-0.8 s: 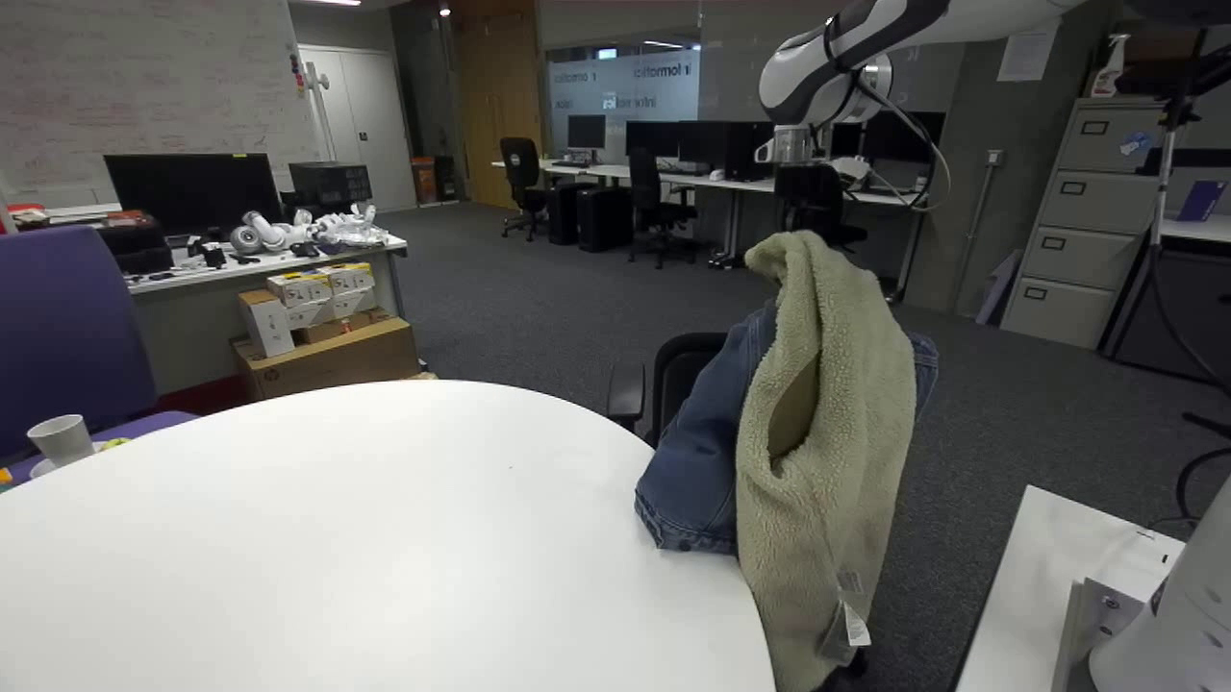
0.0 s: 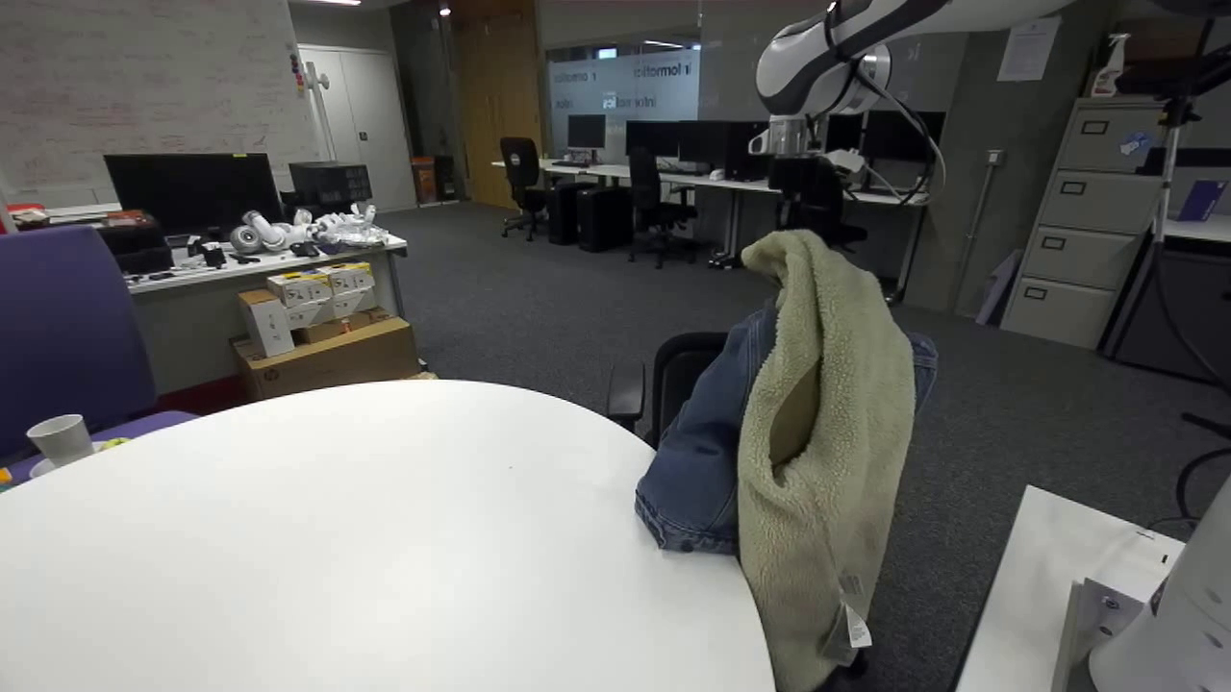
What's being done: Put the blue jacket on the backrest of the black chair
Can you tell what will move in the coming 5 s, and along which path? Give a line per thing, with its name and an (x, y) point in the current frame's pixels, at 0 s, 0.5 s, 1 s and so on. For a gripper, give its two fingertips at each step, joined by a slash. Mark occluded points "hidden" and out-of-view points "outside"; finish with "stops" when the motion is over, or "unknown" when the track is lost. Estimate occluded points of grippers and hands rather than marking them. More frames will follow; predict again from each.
blue denim jacket with fleece lining: (796, 444) (788, 414) (780, 385) (775, 340) (769, 292) (802, 281) (819, 325) (825, 375) (830, 389) (836, 400) (839, 406)
black robot gripper: (783, 236)/(789, 242) (785, 161)/(791, 165) (786, 85)/(794, 87) outside outside outside (808, 52)/(816, 54) (712, 173)/(720, 176) (697, 228)/(703, 232) (687, 278)/(692, 284) (661, 238)/(665, 246)

